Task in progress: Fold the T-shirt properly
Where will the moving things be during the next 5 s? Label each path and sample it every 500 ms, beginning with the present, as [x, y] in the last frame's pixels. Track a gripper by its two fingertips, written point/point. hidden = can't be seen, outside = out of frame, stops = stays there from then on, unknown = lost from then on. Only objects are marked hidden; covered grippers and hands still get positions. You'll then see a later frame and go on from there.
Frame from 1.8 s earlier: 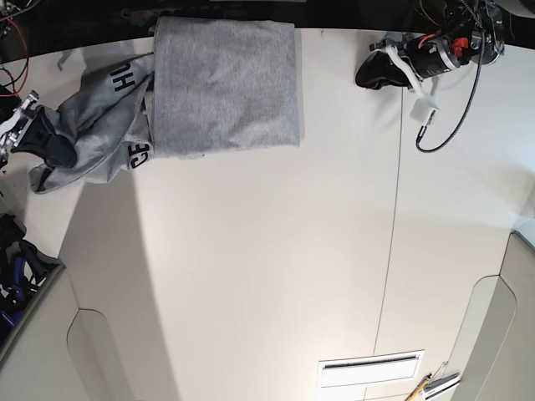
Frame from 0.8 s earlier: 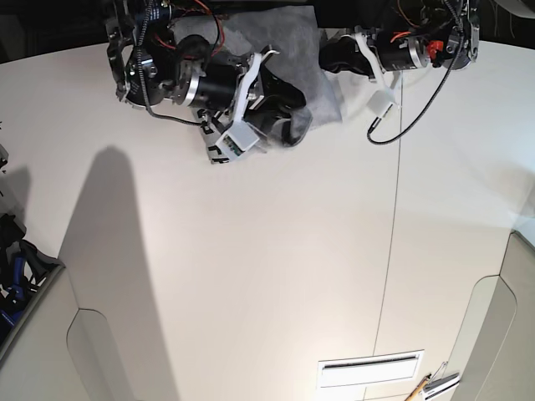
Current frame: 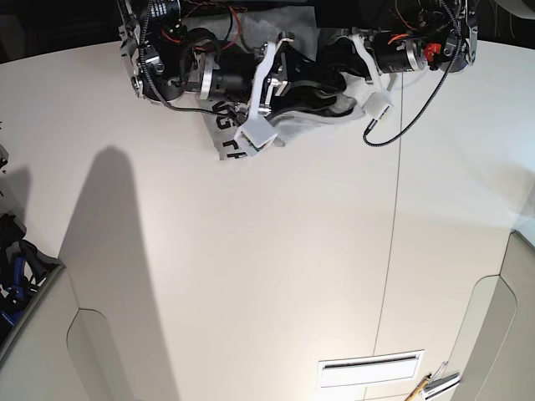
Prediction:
grey T-shirt with black lettering: [264, 80] [264, 80] [264, 80] [264, 80] [264, 80] [264, 80] [268, 82] [164, 127] [73, 165] stops
robot's left gripper: [316, 61]/[313, 59] [316, 61]/[312, 59] [316, 61]/[313, 59] [316, 61]/[312, 59] [316, 61]/[312, 59] [381, 96]/[377, 95] [408, 118]/[405, 117] [408, 118]/[405, 117] [408, 121]/[405, 120] stops
robot's right gripper: [338, 91]/[328, 102] [337, 102]/[326, 113] [214, 163]/[214, 164] [255, 95]/[255, 95] [319, 42]/[319, 43] [274, 96]/[274, 96] [251, 74]/[251, 74] [157, 174]/[157, 174] [44, 180]/[44, 180] [77, 242]/[77, 242] [45, 205]/[45, 206]

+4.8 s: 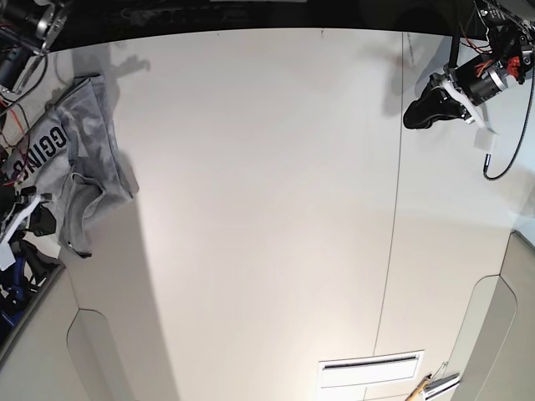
grey T-shirt with black lettering: [71, 165] [72, 165] [79, 176] [157, 215] [138, 189] [114, 167] [104, 159] stops
robot's left gripper: [408, 123]/[405, 122] [409, 123]/[405, 122] [409, 123]/[405, 122] [408, 122]/[405, 121] [408, 122]/[405, 121] [408, 122]/[405, 121] [409, 123]/[406, 122] [418, 114]/[417, 113] [475, 6]/[474, 5] outside outside
robot's right gripper: [46, 226]/[46, 226] [51, 167]/[51, 168] [101, 154]/[101, 154] [172, 181]/[172, 181] [123, 144]/[123, 144] [101, 125]/[100, 125] [73, 185]/[73, 184] [71, 167]/[71, 167] [61, 21]/[61, 21] outside outside

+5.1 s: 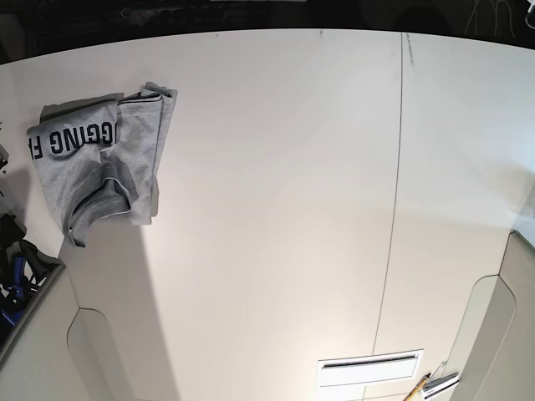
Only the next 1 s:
robot's right gripper: outside outside [192, 14]/[192, 14]

